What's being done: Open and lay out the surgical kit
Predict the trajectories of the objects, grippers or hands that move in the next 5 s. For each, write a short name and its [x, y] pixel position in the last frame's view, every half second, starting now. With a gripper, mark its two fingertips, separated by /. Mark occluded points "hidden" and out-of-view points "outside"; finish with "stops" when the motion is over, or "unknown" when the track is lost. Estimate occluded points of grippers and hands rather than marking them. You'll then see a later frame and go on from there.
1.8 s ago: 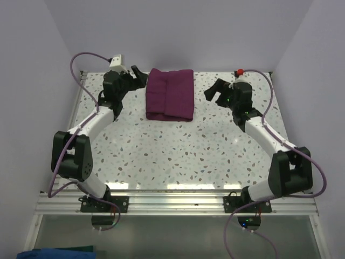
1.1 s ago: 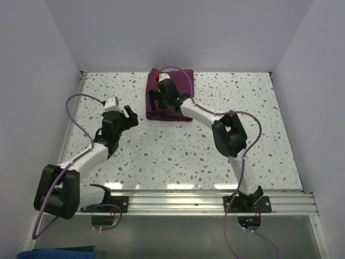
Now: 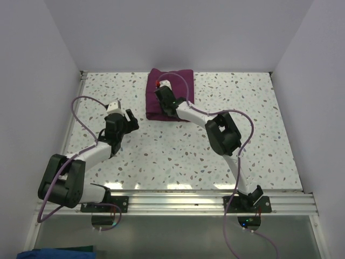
purple cloth wrap: [170, 95] [172, 96] [178, 97] [184, 97] [183, 98] [183, 98] [178, 100] stops
robot's left gripper: [123, 123]/[136, 119] [128, 116]/[141, 113] [169, 101]/[183, 103] [171, 109]/[177, 110] [171, 107]/[171, 107] [165, 99]/[165, 99] [116, 114]/[121, 111] [115, 116]/[127, 109] [132, 90]/[147, 90] [158, 92]/[172, 97] [159, 97]/[163, 99]
robot's right gripper: [168, 109]/[168, 108] [180, 102]/[181, 102] [220, 108]/[226, 108] [223, 106]/[240, 110] [208, 89]/[225, 93] [193, 91]/[209, 93] [182, 87]/[198, 87] [177, 92]/[193, 91] [179, 94]/[194, 93] [183, 97]/[199, 96] [188, 96]/[203, 95]

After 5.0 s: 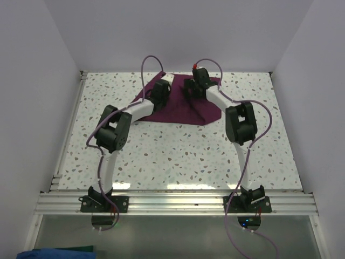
purple cloth wrap: [177, 100] [173, 99] [167, 97] [165, 97] [165, 97] [165, 97] [165, 99] [162, 115] [161, 123] stops
robot's left gripper: [160, 97]/[162, 98] [121, 81]/[137, 80] [97, 94]/[112, 88] [113, 106]/[128, 101] [113, 106]/[129, 101] [113, 105]/[129, 100] [111, 103]/[127, 97] [98, 97]/[116, 89] [103, 104]/[120, 96] [112, 107]/[129, 101] [115, 109]/[132, 104]
robot's right gripper: [188, 96]/[203, 95] [189, 96]/[205, 95] [188, 95]/[204, 94] [175, 79]/[190, 79] [171, 95]/[185, 93] [183, 93]/[184, 93] [179, 96]/[179, 96] [201, 143]/[201, 143] [212, 148]/[232, 148] [209, 127]/[226, 132] [208, 159]/[222, 162]

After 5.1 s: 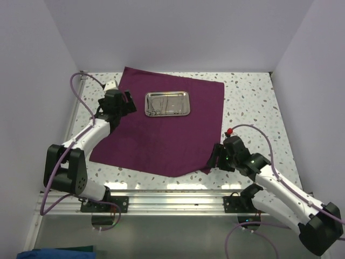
robot's left gripper: [115, 110]/[132, 105] [115, 111]/[132, 105] [116, 110]/[132, 105] [115, 112]/[132, 106] [116, 112]/[133, 107] [118, 109]/[134, 104] [119, 108]/[135, 102] [112, 112]/[129, 105] [106, 115]/[122, 107] [108, 117]/[123, 109] [113, 108]/[129, 101]
robot's right gripper: [207, 164]/[219, 166] [204, 169]/[216, 171] [201, 161]/[204, 161] [208, 166]/[208, 166] [214, 162]/[231, 167] [202, 127]/[219, 134] [216, 88]/[229, 95] [218, 94]/[228, 99] [220, 92]/[220, 92] [215, 84]/[222, 87] [214, 75]/[230, 81]

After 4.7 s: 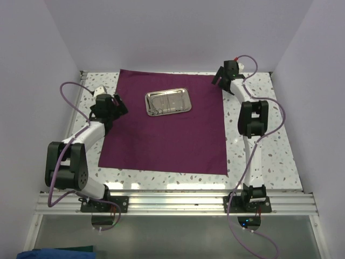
steel tweezers: [183, 101] [183, 101] [183, 101] [183, 101] [183, 101] [183, 101] [183, 101] [186, 101] [192, 113] [196, 137] [195, 140]
robot's left gripper: [109, 115]/[124, 107] [118, 84]/[134, 78] [120, 67]/[137, 62] [122, 87]/[138, 83] stops
robot's right gripper: [216, 84]/[230, 91] [188, 73]/[201, 74] [183, 95]/[191, 96] [182, 96]/[189, 96] [179, 98]/[186, 97] [181, 96]/[182, 96] [181, 95]/[182, 95] [184, 97]/[185, 96] [194, 109]/[195, 109] [195, 135]/[196, 135] [187, 119]/[199, 119]

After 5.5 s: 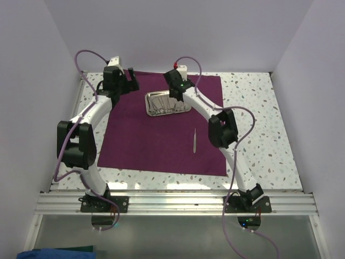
robot's right gripper: [177, 93]/[186, 93] [177, 94]/[187, 94] [179, 93]/[184, 93] [181, 92]/[181, 92] [181, 93]/[181, 93] [176, 87]/[178, 87] [178, 104]/[191, 103] [179, 105]/[192, 103] [173, 98]/[186, 96] [177, 94]/[186, 93] [180, 92]/[183, 92]

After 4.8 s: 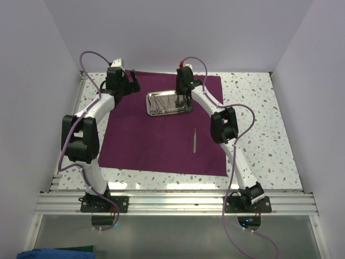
robot's left gripper: [123, 90]/[139, 86] [123, 90]/[139, 86] [125, 89]/[141, 85] [126, 90]/[142, 86] [126, 90]/[142, 86] [126, 92]/[142, 89] [126, 93]/[142, 89] [128, 93]/[144, 90] [130, 93]/[145, 90] stops
robot's right gripper: [179, 92]/[183, 92] [182, 93]/[183, 93] [182, 95]/[183, 95] [183, 96]/[183, 96] [177, 89]/[177, 89] [174, 96]/[183, 93] [174, 110]/[182, 107] [176, 111]/[184, 108] [183, 109]/[185, 109] [184, 107]/[186, 107] [188, 103]/[190, 103]

